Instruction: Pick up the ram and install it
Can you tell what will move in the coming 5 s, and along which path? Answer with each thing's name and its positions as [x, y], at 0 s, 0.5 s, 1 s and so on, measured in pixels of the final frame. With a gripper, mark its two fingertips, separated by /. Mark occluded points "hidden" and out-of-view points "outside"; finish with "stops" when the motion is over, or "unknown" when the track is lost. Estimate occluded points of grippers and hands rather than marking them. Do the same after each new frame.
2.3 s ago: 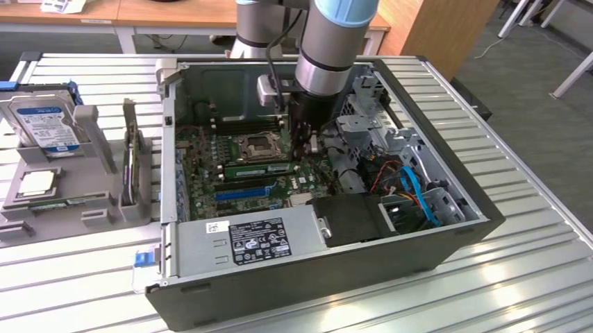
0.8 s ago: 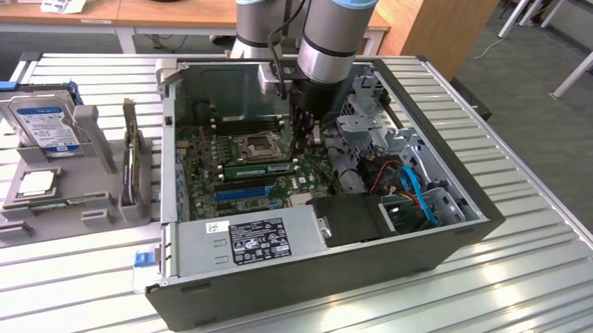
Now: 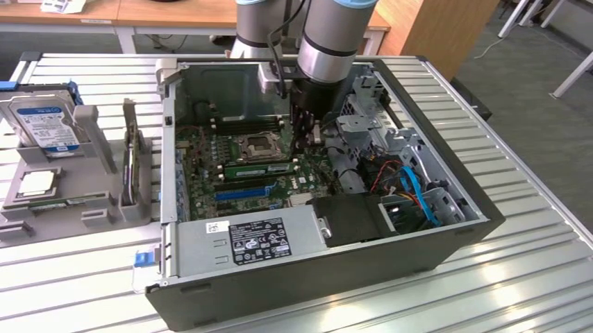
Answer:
black robot gripper: [291, 155]/[290, 153] [291, 155]/[290, 153] [290, 155]/[289, 153] [288, 156]/[287, 153] [283, 156]/[282, 153] [279, 156]/[278, 153] [275, 156]/[274, 154] [269, 157]/[268, 154] [263, 158]/[262, 155] [258, 158]/[257, 155] [252, 159]/[251, 156]

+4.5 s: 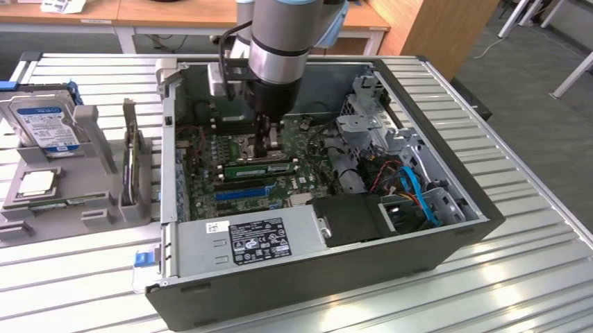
black robot gripper: [258, 158]/[257, 155] [252, 159]/[251, 156] [249, 159]/[248, 156] stops

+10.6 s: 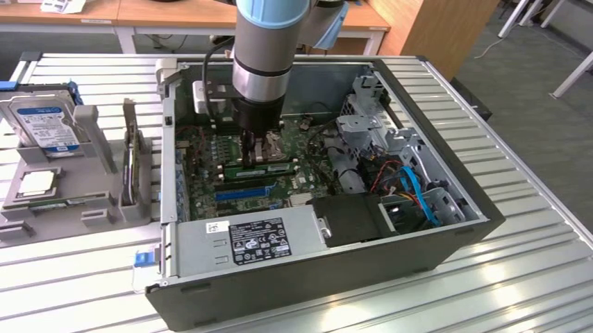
black robot gripper: [246, 169]/[246, 166] [246, 169]/[246, 167] [246, 170]/[246, 167] [246, 170]/[246, 167] [246, 170]/[246, 167] [246, 170]/[246, 167] [246, 169]/[246, 166] [246, 167]/[246, 164] [246, 164]/[246, 162] [246, 161]/[246, 158] [246, 157]/[246, 154]

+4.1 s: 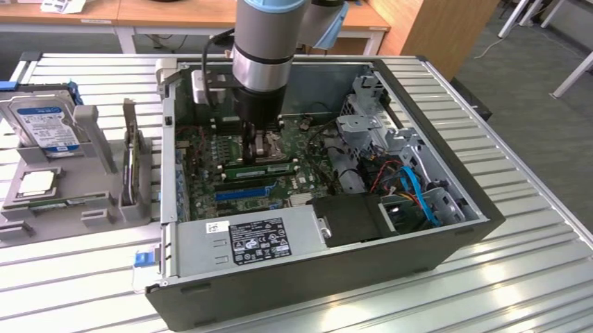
black robot gripper: [246, 164]/[246, 161] [246, 160]/[246, 157] [246, 156]/[246, 153] [246, 152]/[246, 149] [246, 148]/[246, 145] [246, 144]/[246, 141] [246, 140]/[246, 137] [246, 136]/[246, 133] [246, 132]/[246, 129] [246, 129]/[246, 126] [246, 125]/[246, 123]

